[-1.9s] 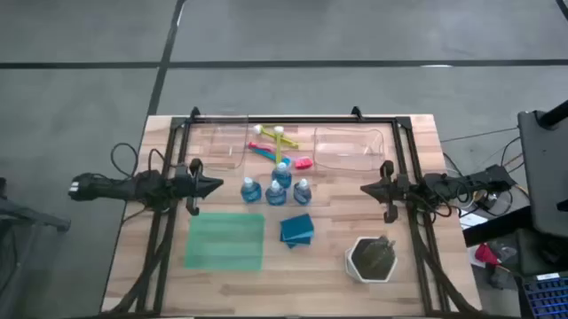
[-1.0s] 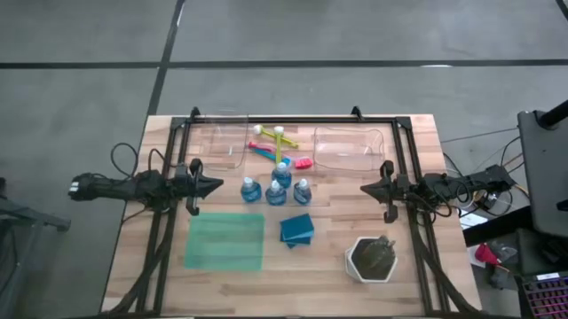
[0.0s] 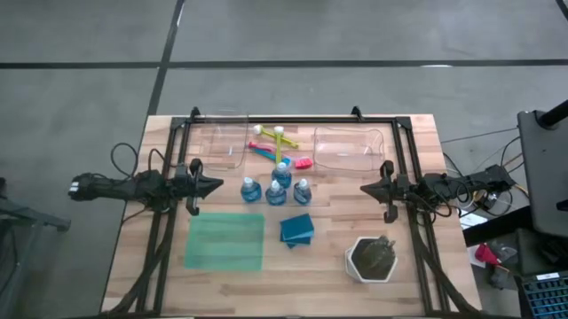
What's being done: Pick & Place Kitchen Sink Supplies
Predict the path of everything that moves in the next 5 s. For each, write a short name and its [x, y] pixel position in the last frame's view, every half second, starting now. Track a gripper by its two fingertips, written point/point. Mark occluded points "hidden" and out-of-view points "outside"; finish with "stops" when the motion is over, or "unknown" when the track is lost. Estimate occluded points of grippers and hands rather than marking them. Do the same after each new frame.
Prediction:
robot's right gripper: [361, 188]/[361, 188] [361, 188]/[361, 188] [365, 183]/[365, 183] [371, 180]/[371, 180] [355, 190]/[355, 190] [328, 193]/[328, 192] [308, 214]/[307, 200] [295, 228]/[291, 208] [297, 237]/[292, 218] stops

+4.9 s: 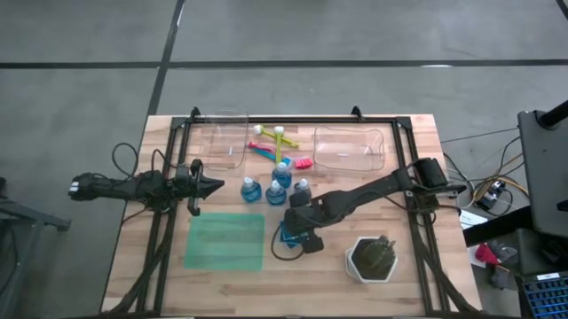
blue scrub sponge: [296, 226] [296, 226] [296, 225] hidden hidden hidden hidden [322, 197] hidden hidden hidden
robot's right gripper: [297, 238]/[292, 217] [296, 236]/[291, 218] [296, 235]/[292, 219] [298, 231]/[294, 216] [308, 223]/[304, 208] [316, 203]/[313, 187] [327, 187]/[327, 172] [330, 194]/[330, 178] [324, 206]/[321, 188] [326, 208]/[322, 191] [326, 210]/[322, 195]

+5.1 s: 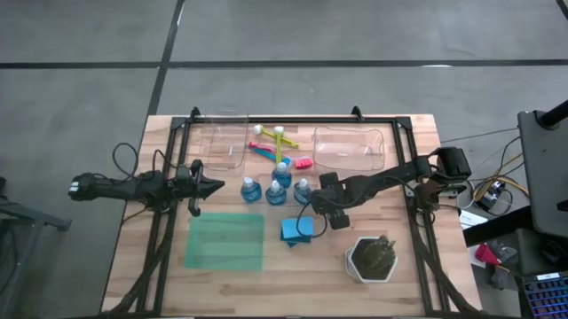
blue scrub sponge: hidden hidden hidden [326, 185] [333, 169] hidden hidden hidden hidden hidden [343, 159]
robot's right gripper: [326, 210]/[323, 195] [326, 205]/[324, 197] [324, 200]/[324, 200] [325, 200]/[325, 200] [329, 183]/[329, 183] [338, 161]/[338, 161] [344, 157]/[344, 157] [343, 161]/[343, 161] [342, 163]/[342, 163] [342, 161]/[342, 161] [343, 162]/[344, 156]

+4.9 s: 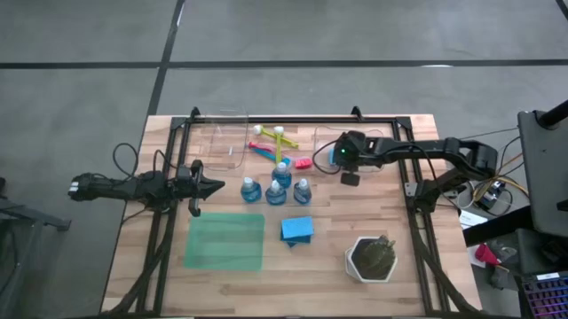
blue scrub sponge: [297, 228] [297, 228] [297, 228] [297, 228] [297, 228] [297, 227] [297, 225] [296, 222] [295, 219] [306, 200] [319, 175]
robot's right gripper: [342, 163]/[343, 157] [338, 156]/[340, 150] [322, 178]/[323, 170] [304, 222]/[301, 210] [299, 242]/[296, 231] [299, 239]/[296, 229] [298, 234]/[297, 229] [297, 233]/[297, 233] [296, 231]/[296, 231] [305, 212]/[305, 212] [322, 184]/[322, 184]

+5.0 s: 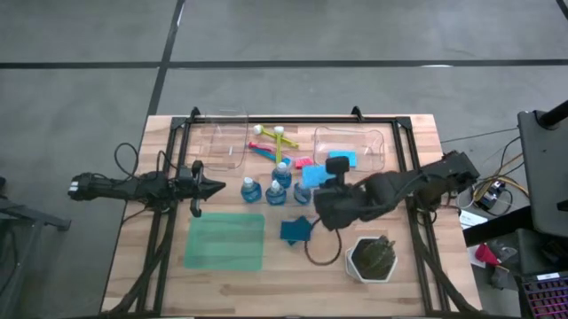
blue scrub sponge: [319, 175] [336, 147] [344, 144] [344, 146] [344, 149] [344, 151] [344, 151] [343, 152] [343, 156] stops
robot's right gripper: [322, 184]/[322, 184] [336, 157]/[336, 157] [342, 152]/[342, 152] [343, 157]/[343, 157] [343, 155]/[343, 155] [344, 159]/[344, 159] [344, 159]/[344, 159] [343, 159]/[343, 159] [342, 161]/[342, 156] [334, 152]/[336, 145] [322, 155]/[323, 148]

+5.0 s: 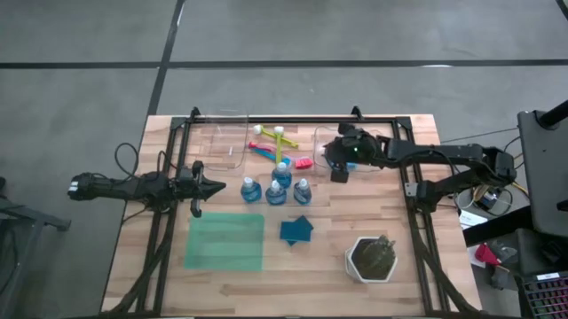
blue scrub sponge: [296, 231] [296, 231] [296, 231] [296, 231] [296, 231] [296, 231] [296, 231] [294, 231] [290, 230] [290, 225] [300, 200]
robot's right gripper: [322, 155]/[323, 148] [312, 178]/[311, 170] [303, 208]/[302, 197] [294, 235]/[291, 223] [298, 240]/[297, 229] [299, 243]/[298, 233] [301, 237]/[300, 235] [297, 235]/[297, 235] [294, 236]/[294, 236] [295, 235]/[295, 235] [302, 212]/[302, 212]

